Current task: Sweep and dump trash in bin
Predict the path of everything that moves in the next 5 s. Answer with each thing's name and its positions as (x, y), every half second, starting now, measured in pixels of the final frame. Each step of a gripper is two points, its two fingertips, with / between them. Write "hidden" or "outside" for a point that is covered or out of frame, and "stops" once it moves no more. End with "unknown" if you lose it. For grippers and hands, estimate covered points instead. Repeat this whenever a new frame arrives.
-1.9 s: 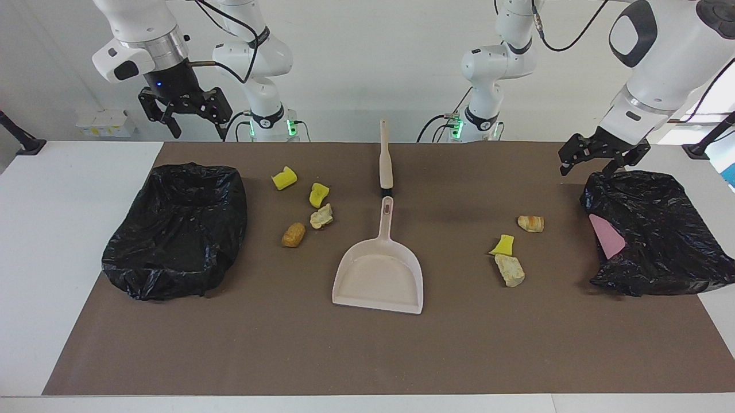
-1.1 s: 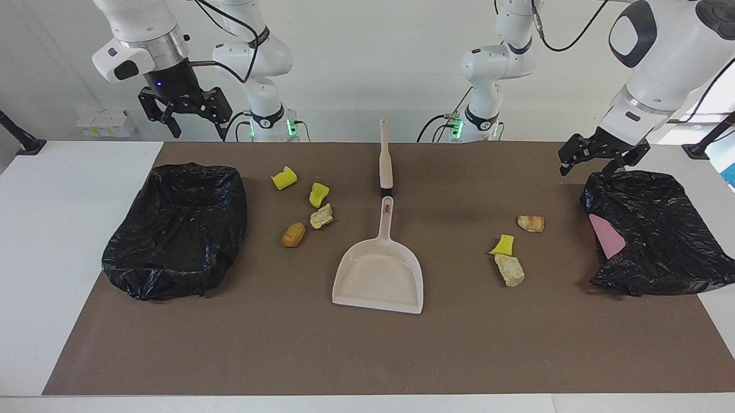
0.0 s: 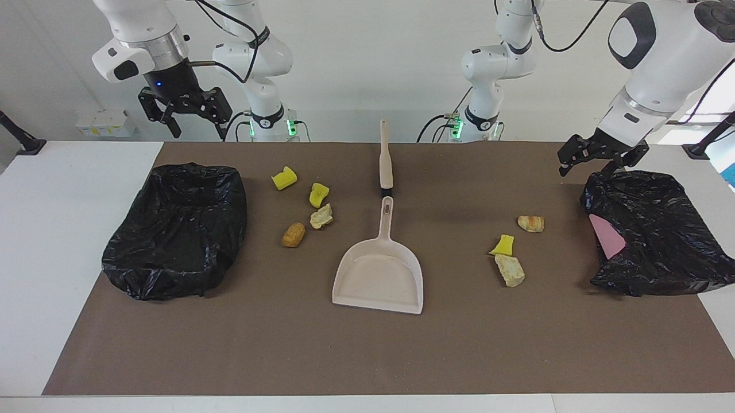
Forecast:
beige hand brush with black bristles: (386, 161) (386, 161) (386, 161) (386, 161) (386, 161) hidden hidden hidden (426, 178) (473, 191) (526, 199)
robot's left gripper: (564, 173)/(604, 174) (561, 174)/(601, 175) (519, 182)/(557, 187) (453, 175)/(485, 185) (407, 161)/(436, 170) (372, 145)/(398, 152) (373, 138)/(394, 143) (385, 146)/(392, 147) (418, 154)/(425, 154) (456, 169)/(464, 167) (505, 180)/(512, 177)
robot's right gripper: (180, 135)/(222, 136) (180, 135)/(222, 136) (180, 135)/(222, 136) (177, 135)/(219, 137) (214, 161)/(255, 163) (295, 209)/(332, 215) (345, 224)/(379, 229) (370, 229)/(402, 232) (369, 223)/(399, 226) (373, 223)/(395, 225) (380, 223)/(390, 224)

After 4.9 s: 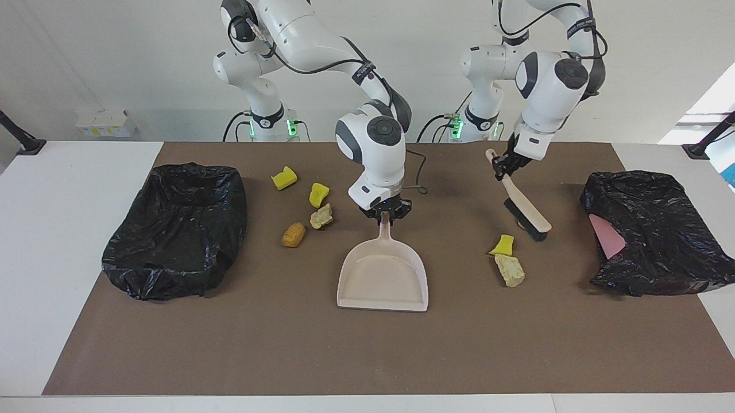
beige dustpan: (382, 268) (401, 270) (398, 275) (391, 264) (384, 252) stops
beige hand brush with black bristles: (520, 200) (558, 199) (540, 210) (497, 215) (494, 221) (510, 232) (512, 237) (481, 231) (440, 229) (415, 229) (434, 210)
small croissant piece: (531, 224) (531, 224) (526, 224) (482, 227) (464, 229) (462, 229) (462, 229) (454, 228) (438, 222) stops
yellow sponge wedge: (503, 245) (503, 245) (503, 245) (480, 248) (465, 250) (463, 250) (460, 249) (451, 246) (421, 239) (390, 234) (382, 233)
large pale bread chunk: (510, 270) (510, 270) (510, 270) (505, 271) (504, 271) (504, 271) (496, 269) (470, 263) (428, 260) (390, 255) (380, 254)
robot's left gripper: (497, 179)/(504, 176) (536, 178)/(543, 175) (522, 189)/(530, 188) (483, 193)/(491, 193) (475, 196)/(483, 196) (515, 207)/(523, 207) (498, 214)/(506, 214) (466, 208)/(474, 207) (430, 208)/(437, 208) (396, 203)/(404, 204) (420, 187)/(427, 186)
robot's right gripper: (380, 223)/(390, 224) (378, 223)/(388, 221) (357, 236)/(366, 230) (341, 245)/(346, 236) (333, 242)/(335, 233) (329, 243)/(331, 234) (332, 243)/(333, 234) stops

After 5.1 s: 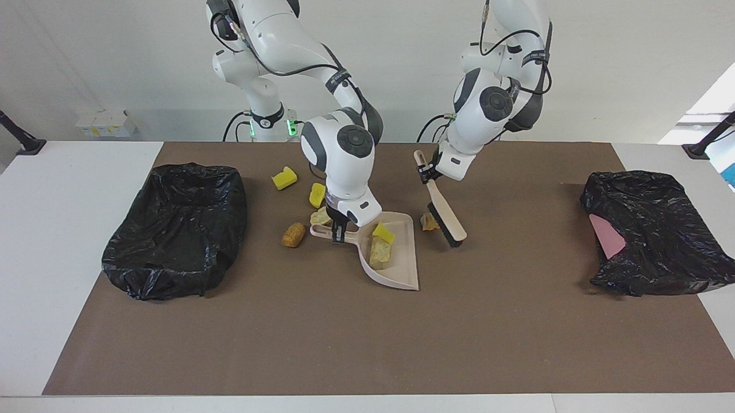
beige dustpan: (382, 247) (382, 247) (382, 247) (382, 247) (382, 248) (381, 250) (379, 253) (368, 254) (338, 254) (271, 236) (199, 206)
beige hand brush with black bristles: (442, 203) (440, 195) (417, 212) (410, 211) (408, 188) (404, 172) (399, 170) stops
small croissant piece: (433, 221) (433, 221) (404, 233) (395, 237) (395, 239) (394, 241) (392, 242) (383, 243) (359, 243) (297, 229) (229, 200)
yellow sponge wedge: (382, 233) (382, 233) (382, 233) (379, 234) (379, 235) (378, 236) (376, 238) (366, 238) (338, 238) (277, 219) (213, 189)
large pale bread chunk: (380, 254) (380, 254) (380, 254) (379, 254) (379, 255) (378, 257) (375, 259) (363, 259) (331, 258) (259, 239) (186, 203)
robot's left gripper: (424, 182)/(431, 179) (422, 176)/(429, 174) (401, 191)/(408, 190) (395, 190)/(402, 189) (408, 165)/(416, 164) (390, 150)/(397, 149) (387, 157)/(403, 155) (414, 180)/(441, 179) (468, 204)/(499, 204) (523, 191)/(558, 194) (540, 174)/(578, 176)
robot's right gripper: (336, 243)/(336, 233) (336, 243)/(337, 233) (336, 243)/(336, 234) (335, 243)/(336, 234) (336, 245)/(337, 236) (334, 246)/(335, 237) (330, 248)/(331, 239) (329, 249)/(330, 239) (287, 240)/(291, 231) (214, 209)/(223, 200) (148, 161)/(160, 155)

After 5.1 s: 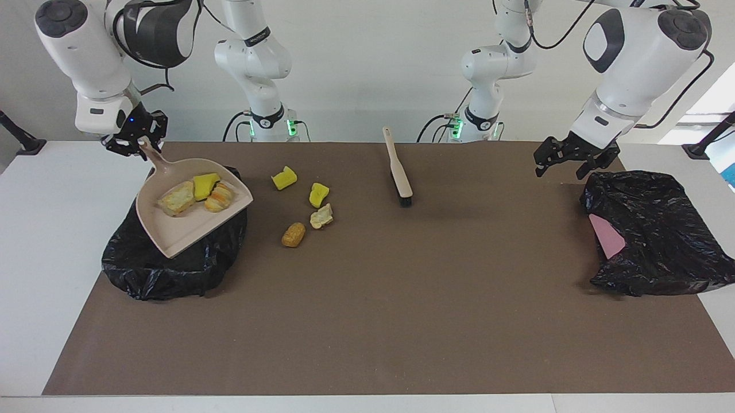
beige dustpan: (189, 202) (184, 179) (182, 163) (180, 155) (179, 152) (182, 146) (177, 136) (175, 145) (170, 147) (169, 163) (189, 206)
small croissant piece: (220, 196) (212, 185) (211, 173) (210, 168) (207, 202) (205, 212) (204, 212) (204, 212) (204, 212) (204, 212) hidden
yellow sponge wedge: (204, 185) (203, 171) (202, 157) (196, 152) (193, 156) (194, 158) (189, 150) (188, 183) (186, 190) hidden hidden
large pale bread chunk: (177, 198) (178, 178) (177, 165) (176, 169) (173, 176) (187, 196) (194, 194) (194, 195) (194, 195) (194, 195) hidden
robot's right gripper: (145, 157)/(156, 151) (164, 129)/(175, 127) (167, 113)/(178, 112) (160, 99)/(172, 97) (162, 101)/(173, 100) (165, 95)/(175, 94) (158, 82)/(168, 81) (149, 99)/(159, 98) (146, 92)/(156, 91) (154, 107)/(166, 107) (191, 145)/(204, 146)

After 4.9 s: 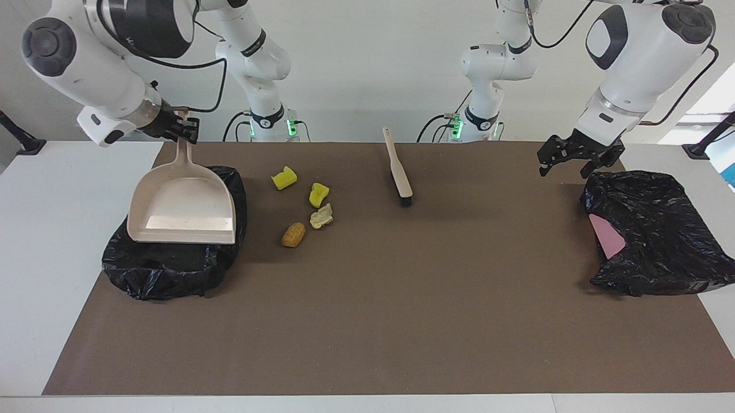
beige dustpan: (181, 201) (228, 235) (308, 258) (388, 280) (414, 273) stops
robot's left gripper: (544, 173)/(583, 175) (544, 173)/(583, 175) (544, 173)/(583, 175) (544, 173)/(583, 175) (544, 173)/(583, 175) (544, 173)/(583, 175) (544, 173)/(583, 175) (544, 173)/(583, 175) (521, 175)/(559, 177) (463, 202)/(500, 204) (415, 224)/(448, 225)
robot's right gripper: (183, 140)/(196, 141) (243, 176)/(256, 178) (334, 216)/(345, 220) (392, 227)/(403, 228) (408, 224)/(418, 224) (408, 230)/(418, 230) (405, 229)/(422, 228) (401, 209)/(427, 207) (380, 158)/(406, 157) (375, 142)/(398, 138) (381, 142)/(400, 137)

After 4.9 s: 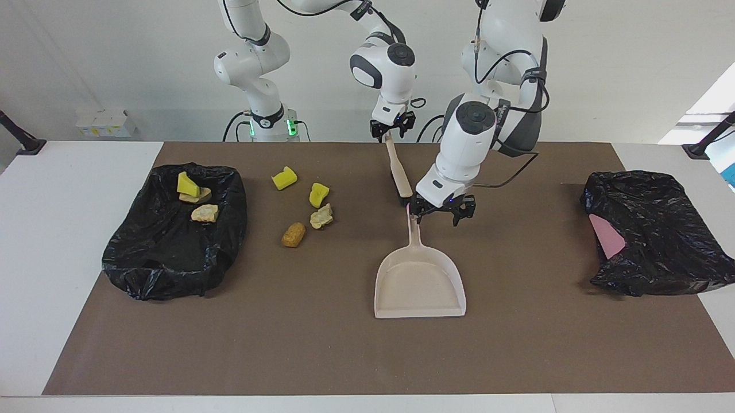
beige dustpan: (419, 275) (419, 275) (413, 278) (427, 286) (443, 261) (451, 232) (429, 216) (410, 219) (400, 219) (396, 221) (394, 223)
beige hand brush with black bristles: (399, 170) (400, 168) (398, 166) (367, 159) (322, 160) (286, 161) (287, 160) (298, 172) (323, 194) (358, 191) (355, 195)
yellow sponge chunk: (285, 178) (285, 178) (285, 178) (285, 178) (285, 178) (285, 178) (285, 178) (298, 192) (327, 210) (368, 212) (381, 217)
yellow sponge chunk: (319, 195) (319, 195) (319, 195) (319, 195) (319, 195) (319, 195) (319, 195) (320, 195) (345, 204) (383, 205) (396, 207)
small pale bread chunk: (322, 216) (322, 216) (322, 216) (322, 216) (322, 216) (322, 216) (322, 216) (322, 216) (340, 227) (360, 239) (362, 236)
robot's left gripper: (420, 222)/(453, 224) (402, 224)/(433, 227) (406, 227)/(418, 228) (428, 233)/(439, 235) (484, 213)/(495, 219) (500, 200)/(506, 209) (479, 198)/(482, 207) (455, 203)/(458, 212) (444, 203)/(446, 212) stops
robot's right gripper: (381, 141)/(401, 137) (386, 142)/(395, 140) (386, 142)/(394, 140) (363, 127)/(371, 127) (326, 123)/(334, 126) (307, 130)/(314, 135) (315, 133)/(321, 138) (320, 143)/(327, 147) (338, 160)/(346, 162) (364, 159)/(372, 160) (362, 150)/(370, 150)

